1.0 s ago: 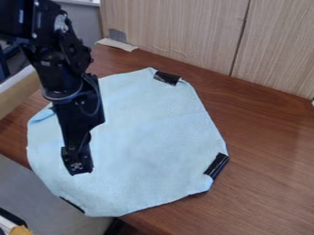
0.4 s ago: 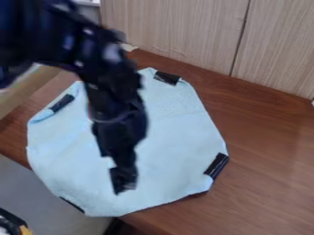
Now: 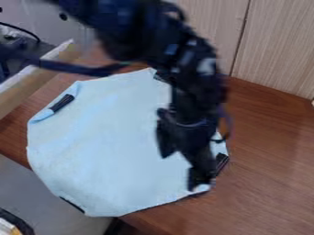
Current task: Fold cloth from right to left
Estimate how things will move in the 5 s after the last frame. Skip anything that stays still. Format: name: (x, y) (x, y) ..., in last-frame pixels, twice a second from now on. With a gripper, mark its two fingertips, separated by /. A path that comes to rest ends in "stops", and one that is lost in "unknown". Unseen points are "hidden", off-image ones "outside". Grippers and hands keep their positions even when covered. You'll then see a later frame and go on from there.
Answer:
light blue cloth: (127, 142) (127, 142) (127, 142) (126, 142) (125, 143) (119, 142) (109, 139) (99, 135) (94, 134) stops
black robot gripper: (168, 157)/(198, 189) (186, 161)/(213, 187) (205, 166)/(228, 185) (214, 169)/(224, 175) (213, 169)/(219, 173) (187, 152)/(192, 156) (143, 122)/(148, 126) (101, 102)/(106, 106) (79, 113)/(88, 119) (74, 116)/(93, 126) (80, 105)/(101, 118)

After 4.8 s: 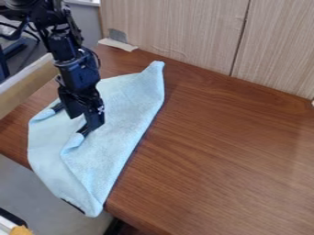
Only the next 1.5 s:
black robot gripper: (75, 117)/(96, 129) (86, 92)/(106, 107) (89, 87)/(110, 103) (93, 81)/(114, 98)

